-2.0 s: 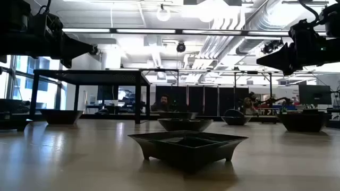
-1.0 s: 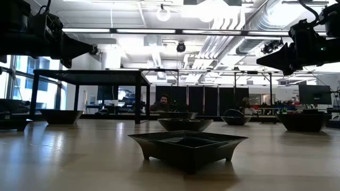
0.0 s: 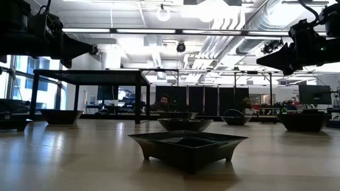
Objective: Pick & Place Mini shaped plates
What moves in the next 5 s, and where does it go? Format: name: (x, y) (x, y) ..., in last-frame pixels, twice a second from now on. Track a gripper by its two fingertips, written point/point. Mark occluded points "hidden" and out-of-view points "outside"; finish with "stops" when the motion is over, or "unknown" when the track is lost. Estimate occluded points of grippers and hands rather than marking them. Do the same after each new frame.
black shallow square plate: (5, 125) (5, 125) (5, 125) (5, 125) (5, 125) (5, 125) (5, 123) (3, 118) (3, 124) (3, 124) (1, 115)
robot's left gripper: (93, 52)/(93, 52) (93, 40)/(93, 40) (97, 44)/(97, 44) (108, 39)/(108, 39) (44, 64)/(44, 64) (6, 112)/(10, 109) (9, 120)/(11, 117) (6, 129)/(7, 127) (5, 114)/(5, 114) (7, 118)/(11, 115) outside

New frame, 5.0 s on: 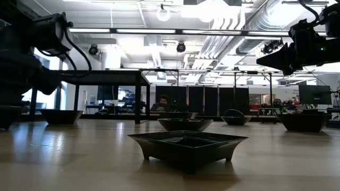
black shallow square plate: (1, 115) (6, 124) (6, 124) (6, 124) (23, 107) (101, 36) (127, 48) (128, 69) (123, 70) stops
robot's left gripper: outside outside outside outside (19, 92)/(19, 92) (98, 25)/(98, 25) (124, 47)/(124, 47) (129, 70)/(129, 70) (126, 74)/(127, 73) (131, 51)/(132, 51) (157, 27)/(157, 27)

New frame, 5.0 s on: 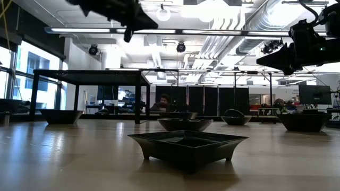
small black angular bowl: (236, 120) (236, 120) (236, 120) (235, 120) (230, 120) (223, 120) (220, 120) (219, 116) (207, 84) (188, 43) (179, 30)
robot's left gripper: (157, 27)/(157, 27) (136, 23)/(136, 23) (133, 29)/(133, 29) (133, 33)/(133, 33) (133, 34)/(133, 34) (133, 42)/(133, 42) (136, 51)/(138, 46) (136, 51)/(138, 46) (137, 50)/(139, 45) (153, 36)/(157, 28) (161, 29)/(164, 23)
robot's right gripper: (257, 63)/(257, 63) (260, 34)/(260, 35) (251, 56)/(251, 56) (249, 102)/(254, 105) (242, 119)/(247, 122) (229, 103)/(229, 103) (236, 105)/(240, 107) (230, 121)/(233, 122) (218, 83)/(218, 83) (196, 39)/(196, 39) (187, 28)/(187, 28)

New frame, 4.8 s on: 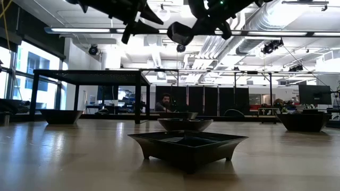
small black angular bowl: (181, 33) (176, 26) (160, 22) (130, 34) (116, 56) (123, 65) (125, 68) (123, 69) stops
robot's left gripper: (160, 32)/(163, 25) (161, 28)/(163, 23) (156, 28)/(157, 28) (109, 36)/(109, 36) (116, 58)/(116, 58) (123, 66)/(123, 66) (126, 67)/(126, 67) (128, 67)/(127, 67) (122, 45)/(122, 44) (134, 29)/(134, 29) (134, 35)/(134, 35)
robot's right gripper: (189, 33)/(189, 33) (184, 24)/(184, 24) (182, 19)/(185, 22) (186, 15)/(189, 18) (186, 15)/(187, 16) (186, 15)/(187, 16) (186, 15)/(187, 16) (186, 15)/(187, 16) (196, 26)/(196, 26) (244, 70)/(245, 70) (278, 103)/(273, 106)

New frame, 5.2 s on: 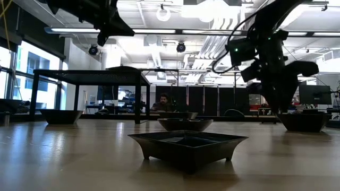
black square bowl: (304, 122) (291, 122) (261, 91) (212, 62) (171, 39) (169, 51) (167, 111) (160, 117) (160, 117) (164, 115) (171, 105)
robot's left gripper: (134, 35)/(134, 35) (134, 35)/(134, 35) (134, 36)/(134, 36) (148, 35)/(152, 29) (157, 29)/(161, 23) (155, 25)/(156, 24) (154, 26)/(155, 25) (154, 28)/(154, 27) (151, 25)/(151, 25) (152, 23)/(152, 23) (152, 22)/(152, 22)
robot's right gripper: (285, 114)/(277, 116) (282, 118)/(281, 119) (262, 87)/(262, 87) (206, 50)/(206, 50) (183, 39)/(183, 39) (181, 37)/(181, 37) (177, 34)/(177, 34) (183, 51)/(183, 51) (195, 88)/(197, 91) (174, 102)/(179, 105) (174, 115)/(177, 116)

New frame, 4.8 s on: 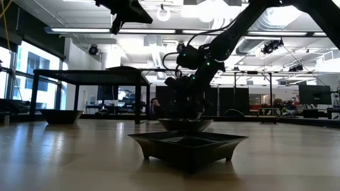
black square bowl: (169, 112) (173, 94) (177, 76) (173, 42) (168, 32) (145, 37) (119, 51) (105, 64) (98, 70) (96, 71) (96, 71)
robot's left gripper: (152, 22)/(152, 22) (152, 23)/(152, 23) (146, 33)/(147, 31) (157, 35)/(161, 31) (158, 33)/(159, 32) (138, 35)/(138, 35) (108, 49)/(108, 49) (100, 69)/(100, 69) (91, 73)/(91, 73) (83, 69)/(90, 67) (99, 39)/(99, 39)
robot's right gripper: (174, 115)/(179, 117) (175, 115)/(175, 115) (189, 79)/(189, 79) (183, 37)/(183, 37) (178, 30)/(178, 30) (178, 23)/(181, 24) (176, 23)/(179, 24) (175, 22)/(176, 23) (174, 21)/(176, 22) (174, 21)/(176, 22) (187, 26)/(188, 26)

